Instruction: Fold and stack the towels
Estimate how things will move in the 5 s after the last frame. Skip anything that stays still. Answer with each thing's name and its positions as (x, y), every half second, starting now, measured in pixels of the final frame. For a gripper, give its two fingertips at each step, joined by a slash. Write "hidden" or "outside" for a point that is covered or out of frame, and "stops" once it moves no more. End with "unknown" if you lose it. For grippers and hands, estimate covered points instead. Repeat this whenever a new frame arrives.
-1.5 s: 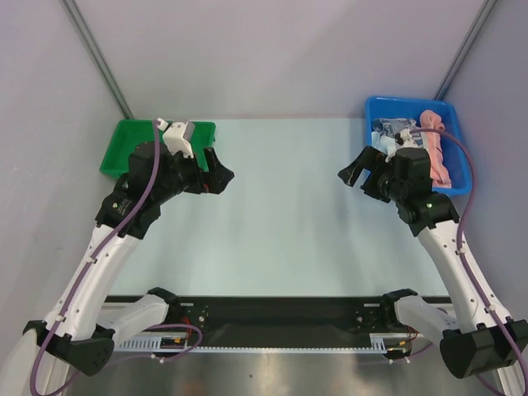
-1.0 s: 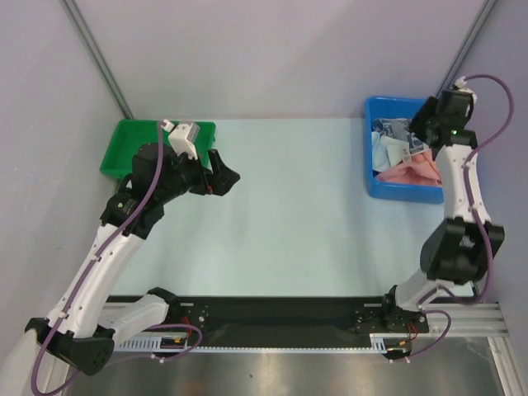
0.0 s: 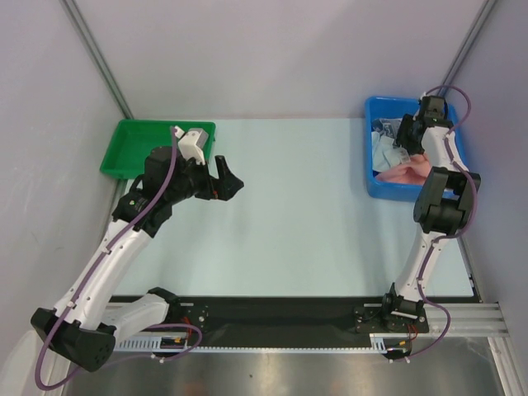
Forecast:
pale mint towel: (388, 152) (389, 121) (391, 90) (351, 162) (311, 236) (314, 238) (318, 238) (319, 238) (321, 237) (319, 218) (305, 167)
robot's left gripper: (217, 179)/(242, 183) (217, 180)/(242, 183) (214, 159)/(240, 161) (208, 181)/(234, 182) (246, 209)/(266, 210) (270, 219)/(287, 229) (283, 223)/(294, 236) (291, 230)/(300, 245) (294, 238)/(294, 238) (295, 174)/(295, 174) (252, 148)/(252, 148)
robot's right gripper: (395, 146)/(408, 150) (404, 142)/(404, 142) (394, 46)/(394, 46) (298, 217)/(298, 217) (320, 242)/(326, 242) (332, 238)/(340, 240) (334, 235)/(342, 237) (335, 237)/(342, 239) (335, 251)/(341, 254) (335, 194)/(335, 194) (364, 158)/(364, 158)

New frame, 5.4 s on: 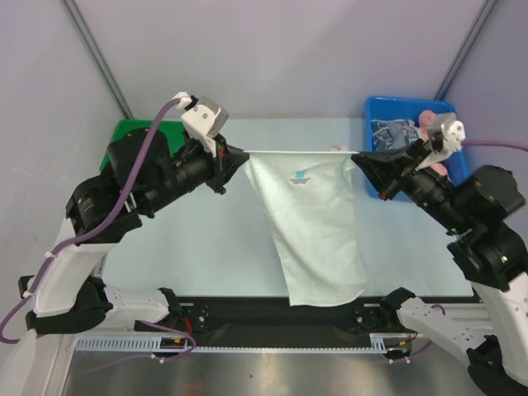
pale mint towel: (313, 221) (301, 217) (289, 212) (277, 208) (276, 211) stops
robot's left gripper: (247, 152)/(247, 152) (249, 127)/(249, 127) (249, 128)/(249, 128) (244, 181)/(244, 181) (243, 208)/(243, 208) (228, 217)/(241, 221) (239, 224)/(251, 222) (245, 234)/(255, 233) (248, 233)/(248, 233) (248, 233)/(248, 233) (246, 227)/(246, 227)
robot's right gripper: (352, 151)/(352, 151) (317, 132)/(317, 132) (310, 133)/(310, 133) (310, 182)/(310, 182) (309, 207)/(309, 207) (314, 227)/(318, 225) (319, 227)/(324, 228) (322, 230)/(326, 231) (318, 229)/(322, 229) (319, 231)/(319, 231) (316, 226)/(316, 226)

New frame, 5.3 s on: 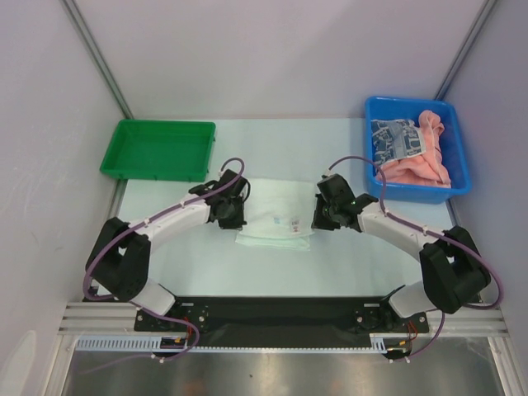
robot's left gripper: (241, 227)/(241, 227) (236, 241)/(236, 241) (234, 243)/(234, 243) (229, 245)/(232, 245) (246, 193)/(253, 194) (246, 194)/(252, 194) (247, 175)/(257, 178) (247, 181)/(255, 185) (251, 183)/(251, 183) (250, 178)/(250, 178) (246, 168)/(254, 173)
robot's right gripper: (313, 226)/(313, 226) (310, 246)/(310, 246) (306, 248)/(306, 248) (308, 254)/(310, 255) (309, 209)/(310, 210) (309, 203)/(311, 202) (312, 189)/(318, 188) (309, 196)/(315, 194) (314, 197)/(314, 197) (315, 191)/(315, 191) (314, 187)/(314, 187)

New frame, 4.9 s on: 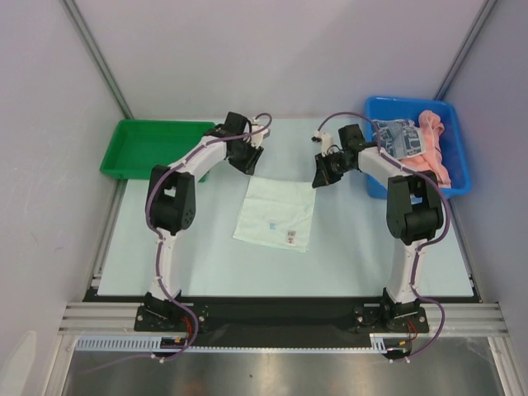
pale mint towel: (276, 214) (276, 214) (276, 214) (276, 214) (276, 214) (276, 214) (276, 214) (275, 215) (273, 218) (271, 225) (271, 227)
robot's left gripper: (246, 169)/(253, 174) (249, 174)/(256, 179) (248, 172)/(256, 177) (254, 178)/(256, 179) (253, 181)/(256, 183) (251, 171)/(258, 176) (253, 174)/(258, 177) (255, 178)/(255, 178) (246, 184)/(246, 184) (239, 204)/(239, 204) (236, 223)/(236, 223)
robot's right gripper: (314, 186)/(314, 186) (316, 188)/(316, 188) (316, 190)/(316, 190) (316, 190)/(316, 190) (316, 190)/(316, 190) (316, 192)/(316, 192) (316, 192)/(316, 192) (316, 192)/(316, 192) (310, 203)/(310, 203) (309, 230)/(309, 230) (308, 243)/(308, 243)

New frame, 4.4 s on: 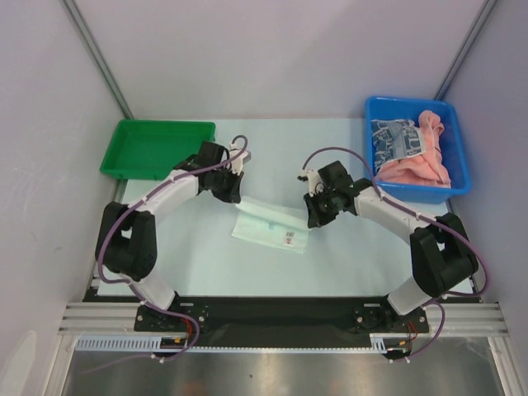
pale mint towel: (271, 224) (271, 226) (271, 228) (271, 229) (271, 229) (271, 229) (271, 229) (270, 229) (270, 229) (267, 221) (259, 197)
robot's left gripper: (239, 201)/(239, 201) (236, 223)/(236, 223) (224, 223)/(231, 225) (240, 220)/(250, 222) (236, 217)/(249, 218) (227, 232)/(241, 231) (229, 230)/(238, 230) (225, 229)/(238, 228) (230, 223)/(245, 223) (247, 227)/(247, 227) (243, 182)/(243, 182)
robot's right gripper: (310, 225)/(310, 225) (309, 242)/(309, 242) (306, 249)/(309, 248) (296, 241)/(298, 241) (302, 232)/(303, 232) (308, 219)/(309, 218) (298, 231)/(299, 231) (297, 252)/(299, 252) (294, 237)/(301, 236) (289, 232)/(310, 227) (288, 225)/(309, 219)

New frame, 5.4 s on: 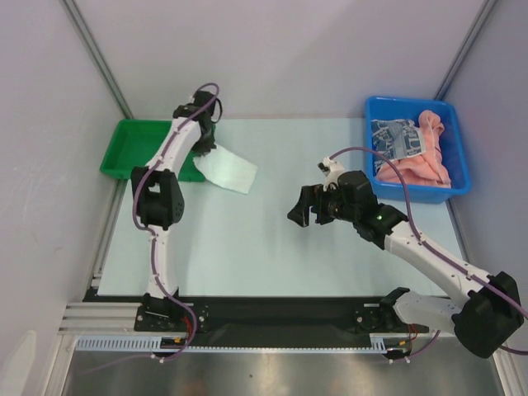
pale mint towel: (224, 168) (190, 153) (176, 151) (166, 154) stops
blue patterned towel: (395, 142) (395, 142) (395, 142) (395, 142) (395, 142) (395, 142) (394, 140) (395, 128) (351, 72) (318, 176) (300, 236)
robot's left gripper: (202, 155)/(202, 155) (161, 144)/(161, 144) (144, 156)/(144, 156) (141, 145)/(161, 145) (225, 148)/(253, 154) (249, 191)/(274, 203) (251, 190)/(276, 202) (251, 189)/(276, 201) (241, 177)/(268, 187) (216, 193)/(245, 198) (256, 201)/(279, 205)
robot's right gripper: (289, 215)/(310, 209) (294, 209)/(316, 203) (295, 206)/(317, 201) (296, 200)/(319, 197) (366, 124)/(393, 136) (409, 148)/(425, 159) (408, 141)/(415, 146) (410, 113)/(410, 113) (374, 19)/(374, 19) (324, 175)/(324, 175) (334, 245)/(334, 245)

